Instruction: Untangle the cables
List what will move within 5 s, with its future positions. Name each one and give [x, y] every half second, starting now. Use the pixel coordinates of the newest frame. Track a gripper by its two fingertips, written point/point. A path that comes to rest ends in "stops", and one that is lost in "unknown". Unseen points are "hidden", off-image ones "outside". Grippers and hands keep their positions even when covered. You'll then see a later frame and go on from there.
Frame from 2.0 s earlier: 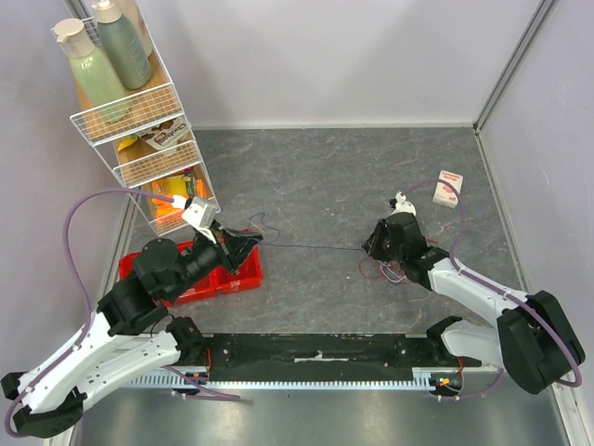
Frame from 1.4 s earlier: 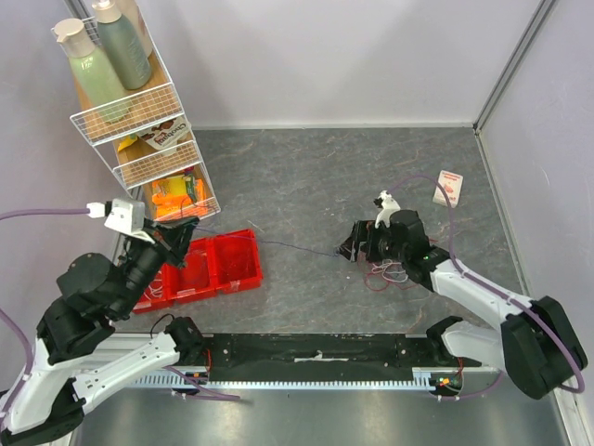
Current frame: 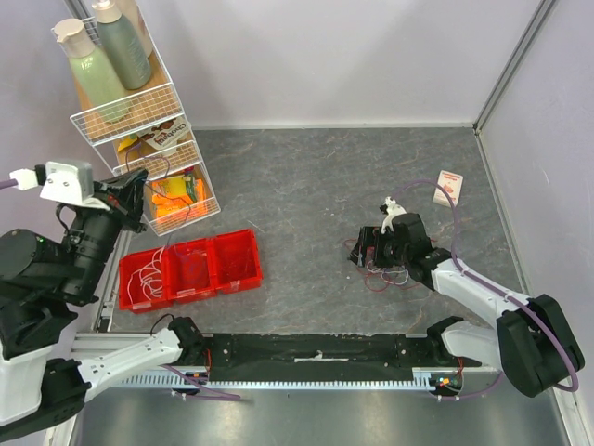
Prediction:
purple cable: [168, 196] [190, 214] [168, 206] [144, 201] [135, 200] hidden [186, 265] [193, 267] stops
white cable: [388, 272] [388, 272] [390, 275] [390, 275] [390, 275] [390, 275] [390, 275] [390, 275] [389, 274] [373, 280] [339, 292]
long red cable: [385, 266] [385, 266] [385, 268] [385, 268] [385, 268] [385, 268] [385, 268] [385, 268] [383, 269] [368, 274] [334, 281]
dark purple cable: hidden hidden hidden hidden hidden hidden hidden hidden [384, 262] [366, 269] [335, 273]
robot's left gripper: [148, 167]/[148, 167] [170, 196]/[170, 196] [141, 188]/[141, 188] [118, 177]/[118, 177] [144, 203]/[144, 203] [186, 242]/[186, 242] [186, 257]/[186, 257] [182, 283]/[201, 260] [229, 228]/[244, 216] [328, 229]/[345, 235] [306, 236]/[320, 244]
robot's right gripper: [349, 257]/[374, 256] [351, 258]/[376, 256] [352, 263]/[376, 261] [351, 262]/[375, 260] [350, 262]/[374, 260] [350, 262]/[374, 260] [350, 262]/[374, 260] [349, 262]/[372, 260] [353, 247]/[378, 246] [378, 253]/[399, 258] [329, 276]/[341, 273]

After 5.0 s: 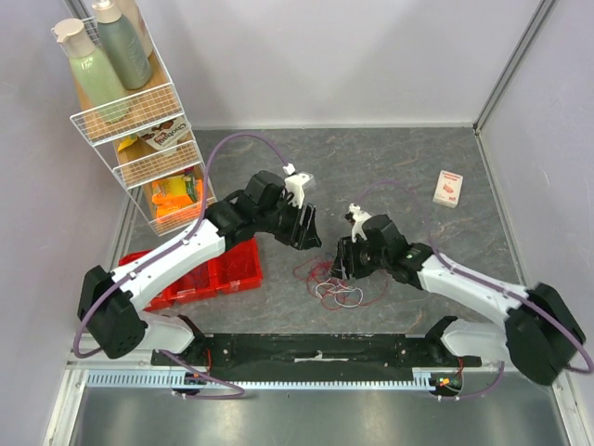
white cable: [338, 293] [338, 291] [338, 291] [335, 286] [381, 197] [469, 170] [368, 228] [332, 254] [304, 255] [305, 258] [307, 260]
long red cable: [332, 282] [334, 282] [334, 282] [334, 283] [338, 267] [340, 276] stops
robot's left gripper: [306, 236]/[320, 244] [316, 255]/[327, 260] [314, 265]/[323, 269] [311, 270]/[321, 273] [311, 268]/[319, 271] [310, 266]/[318, 269] [304, 224]/[319, 237] [310, 232]/[321, 260] [310, 234]/[320, 264] [315, 243]/[317, 248] [312, 239]/[316, 248]
robot's right gripper: [329, 274]/[341, 271] [354, 256]/[376, 256] [334, 283]/[345, 278] [332, 278]/[332, 278] [404, 152]/[404, 152] [498, 122]/[498, 122] [364, 214]/[364, 214] [328, 241]/[328, 241] [309, 237]/[309, 237] [302, 235]/[302, 235] [300, 236]/[300, 236]

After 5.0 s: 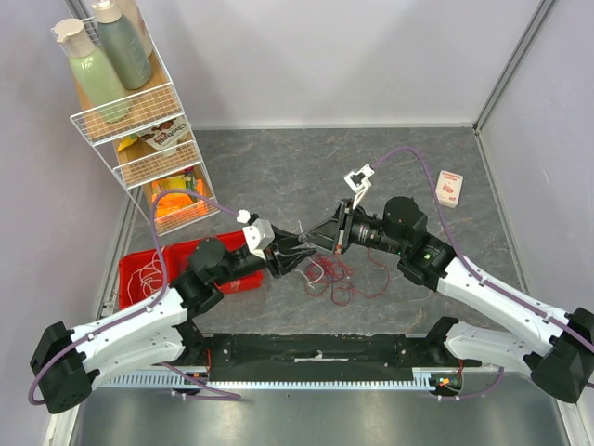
white cable: [307, 260] [297, 256] [298, 259] [303, 268] [310, 269] [311, 264] [308, 263] [310, 257] [267, 235] [181, 240] [109, 237]
robot's left gripper: [312, 239]/[316, 248] [310, 238]/[313, 244] [310, 239]/[317, 255] [310, 239]/[314, 249] [308, 241]/[313, 251] [309, 239]/[315, 253] [310, 239]/[316, 252] [314, 241]/[314, 241] [282, 234]/[282, 234] [191, 212]/[191, 212] [133, 225]/[133, 225]
robot's right gripper: [300, 236]/[300, 236] [294, 237]/[294, 237] [295, 240]/[295, 240] [294, 240]/[294, 240] [295, 240]/[295, 240] [295, 239]/[295, 239] [300, 234]/[300, 234] [296, 231]/[296, 231] [318, 230]/[342, 218] [336, 233]/[365, 222] [343, 236]/[373, 223]

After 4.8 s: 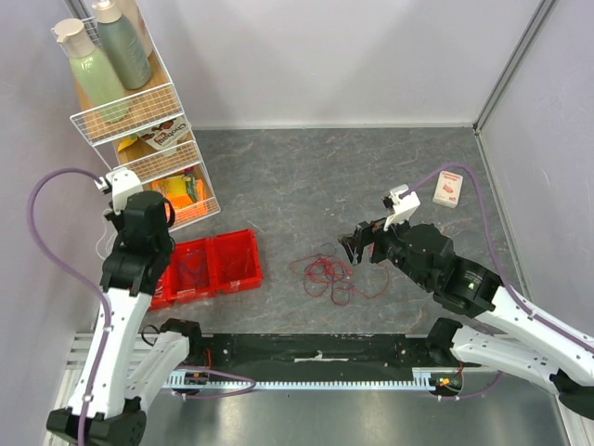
white cable: [109, 237] hidden hidden hidden [147, 269] [147, 269] [147, 269] [147, 269] [147, 269] [147, 269] hidden
long red cable: [340, 277] [340, 277] [340, 277] [340, 277] [340, 277] [341, 277] [344, 262] [340, 250] [336, 245] [338, 245] [341, 240]
robot's left gripper: [126, 218]/[126, 218] [143, 246]/[143, 246] [140, 279]/[153, 255] [160, 238]/[175, 218] [293, 240]/[308, 245] [335, 274]/[348, 285] [335, 260]/[348, 278] [360, 223]/[373, 248] [367, 222]/[380, 238] [334, 228]/[345, 259] [375, 208]/[385, 222]
robot's right gripper: [340, 236]/[370, 223] [349, 236]/[380, 223] [343, 243]/[373, 230] [335, 252]/[365, 242] [376, 257]/[402, 262] [361, 250]/[379, 253] [364, 221]/[364, 221] [362, 183]/[362, 183] [356, 179]/[356, 179] stops

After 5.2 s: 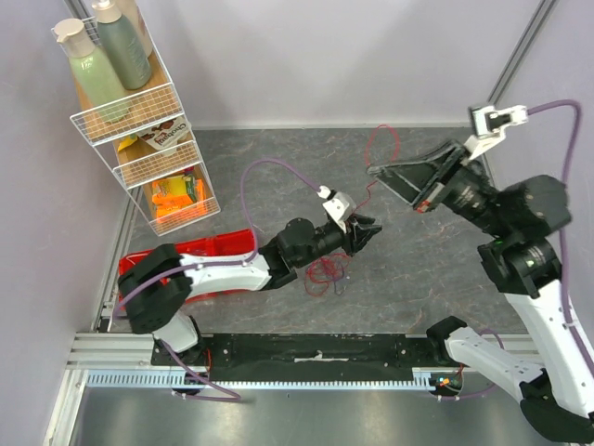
long red cable: [343, 237] [380, 231] [397, 224] [385, 223] [383, 219] [379, 217] [377, 216] [372, 216] [356, 205] [357, 205] [362, 210]
dark purple cable: [337, 273] [328, 248] [315, 233] [301, 233] [302, 229] [292, 213] [293, 195] [305, 186] [306, 190] stops
robot's left gripper: [376, 220]/[381, 225] [351, 216]/[352, 216] [329, 216]/[330, 216] [309, 213]/[315, 214] [297, 204]/[304, 205] [287, 197]/[294, 197] [279, 196]/[287, 196] [273, 192]/[285, 191] [277, 191]/[297, 193] [326, 209]/[343, 220] [319, 215]/[338, 211]
robot's right gripper: [371, 165]/[371, 165] [552, 175]/[552, 175] outside outside outside outside outside outside [432, 135]/[432, 135] [397, 152]/[397, 152] [420, 154]/[420, 154]

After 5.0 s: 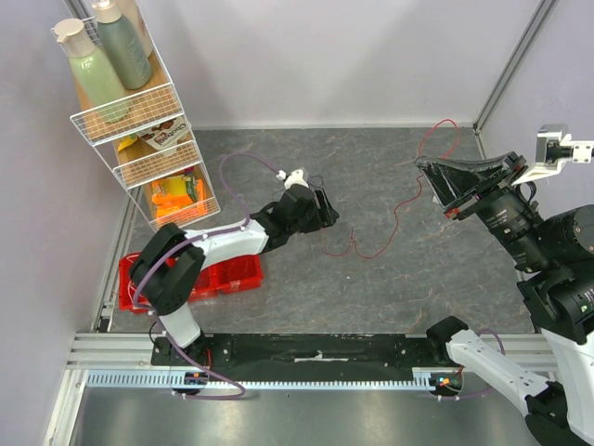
long red cable: [362, 210] [375, 204] [400, 187] [391, 211] [347, 225] [334, 243] [339, 244] [341, 241] [338, 241] [339, 252] [342, 268]
dark purple cable: [304, 191] [324, 185] [372, 169] [365, 207] [345, 204] [341, 218] [346, 219] [369, 219] [395, 212] [415, 204] [416, 190]
robot's left gripper: [318, 220]/[337, 215] [329, 219]/[335, 219] [363, 125]/[363, 125] [373, 154]/[373, 154] [368, 133]/[368, 133] [360, 157]/[360, 157] [356, 168]/[356, 168] [346, 160]/[346, 160] [331, 156]/[331, 156] [339, 193]/[339, 193] [358, 256]/[358, 256]
robot's right gripper: [420, 154]/[420, 154] [425, 165]/[425, 165] [437, 174]/[437, 174] [438, 185]/[438, 185] [367, 262]/[378, 262] [367, 209]/[388, 201] [345, 180]/[354, 178] [386, 212]/[386, 212] [427, 219]/[427, 219] [393, 220]/[411, 228] [401, 222]/[423, 235]

